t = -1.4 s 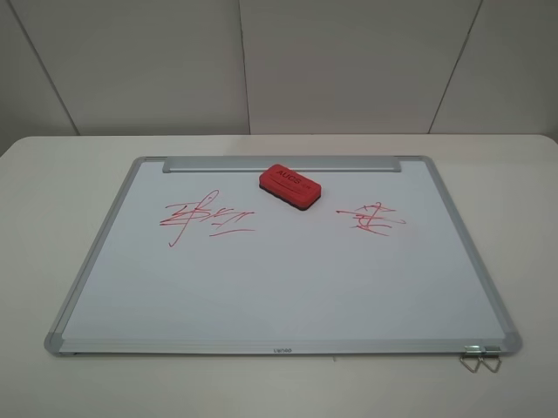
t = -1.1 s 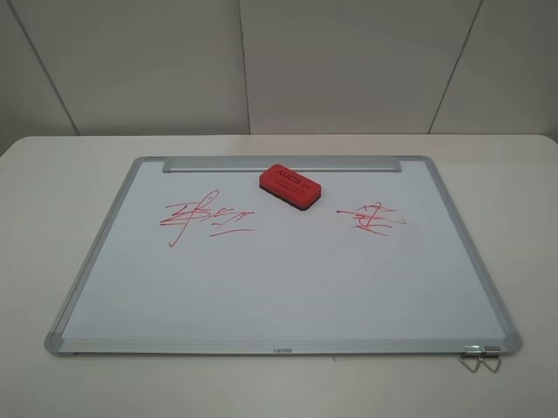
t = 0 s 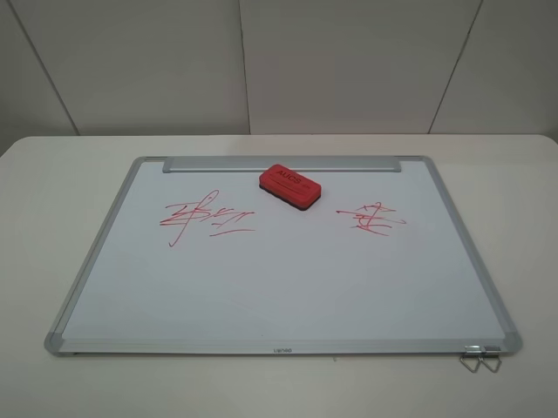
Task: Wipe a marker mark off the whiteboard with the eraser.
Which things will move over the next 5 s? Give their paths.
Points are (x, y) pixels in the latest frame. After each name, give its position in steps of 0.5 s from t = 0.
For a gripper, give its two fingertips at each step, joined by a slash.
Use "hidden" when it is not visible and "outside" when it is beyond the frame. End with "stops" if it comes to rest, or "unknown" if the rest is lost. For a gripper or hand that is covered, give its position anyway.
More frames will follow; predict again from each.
red whiteboard eraser: (290, 186) (290, 186) (290, 186) (290, 186) (290, 186) (290, 186) (290, 186) (291, 186) (291, 186) (279, 186) (237, 186)
black robot gripper: outside outside outside (319, 173)/(359, 143) (285, 186)/(321, 160) (279, 200)/(315, 170) (278, 206)/(313, 175) (281, 205)/(310, 177) (285, 203)/(307, 178) (275, 201)/(293, 178) (230, 203)/(250, 177)

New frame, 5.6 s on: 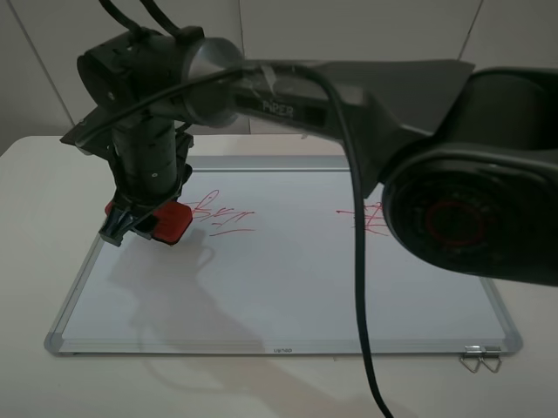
red whiteboard eraser: (149, 216) (165, 235) (183, 236) (218, 217) (224, 216) (225, 220) (201, 238) (228, 237) (274, 227) (244, 224) (179, 209)
black robot gripper: (146, 237)/(169, 206) (162, 254)/(183, 224) (178, 254)/(200, 226) (212, 232)/(232, 207) (217, 231)/(238, 206) (217, 235)/(239, 209) (193, 256)/(216, 227) (220, 254)/(242, 226) (269, 244)/(289, 217) (240, 242)/(260, 214) (175, 228)/(198, 199)

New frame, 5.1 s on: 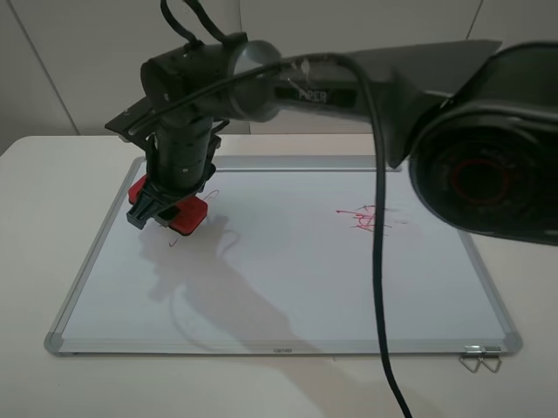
red whiteboard eraser: (168, 206) (185, 213) (209, 210) (214, 212) (193, 232) (176, 220) (171, 200) (159, 212) (155, 220) (181, 216) (207, 211)
black robot gripper: (164, 225)/(187, 196) (179, 230)/(201, 203) (201, 224)/(222, 200) (206, 226)/(229, 202) (184, 248)/(208, 221) (168, 236)/(191, 210) (166, 217)/(189, 192) (154, 229)/(178, 202) (151, 237)/(175, 210) (178, 232)/(198, 205) (205, 227)/(221, 201)

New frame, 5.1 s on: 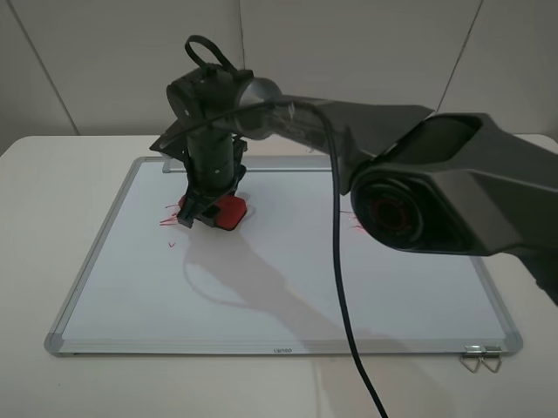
red whiteboard eraser: (213, 210) (182, 229) (171, 233) (207, 206) (193, 215) (170, 231) (202, 210) (188, 217) (177, 218) (198, 202) (205, 202)
black robot gripper: (211, 226)/(227, 199) (182, 247)/(198, 218) (170, 251)/(187, 221) (205, 222)/(222, 197) (191, 232)/(208, 205) (169, 249)/(187, 220) (199, 226)/(216, 200) (186, 234)/(203, 207) (175, 235)/(194, 207) (195, 219)/(214, 193) (201, 218)/(220, 192)

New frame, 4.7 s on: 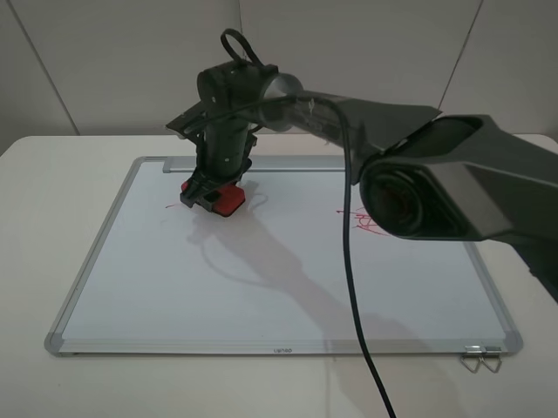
red whiteboard eraser: (214, 195) (199, 207) (192, 211) (212, 194) (229, 156) (255, 128) (300, 160) (351, 197) (422, 248) (432, 266) (433, 270)
black robot gripper: (209, 211)/(228, 185) (195, 223)/(213, 197) (189, 227)/(208, 201) (206, 210)/(227, 185) (219, 169)/(245, 147) (244, 140)/(273, 123) (288, 172)/(320, 157) (336, 208)/(372, 196) (404, 258)/(447, 251) (414, 271)/(460, 269) (433, 244)/(492, 246)

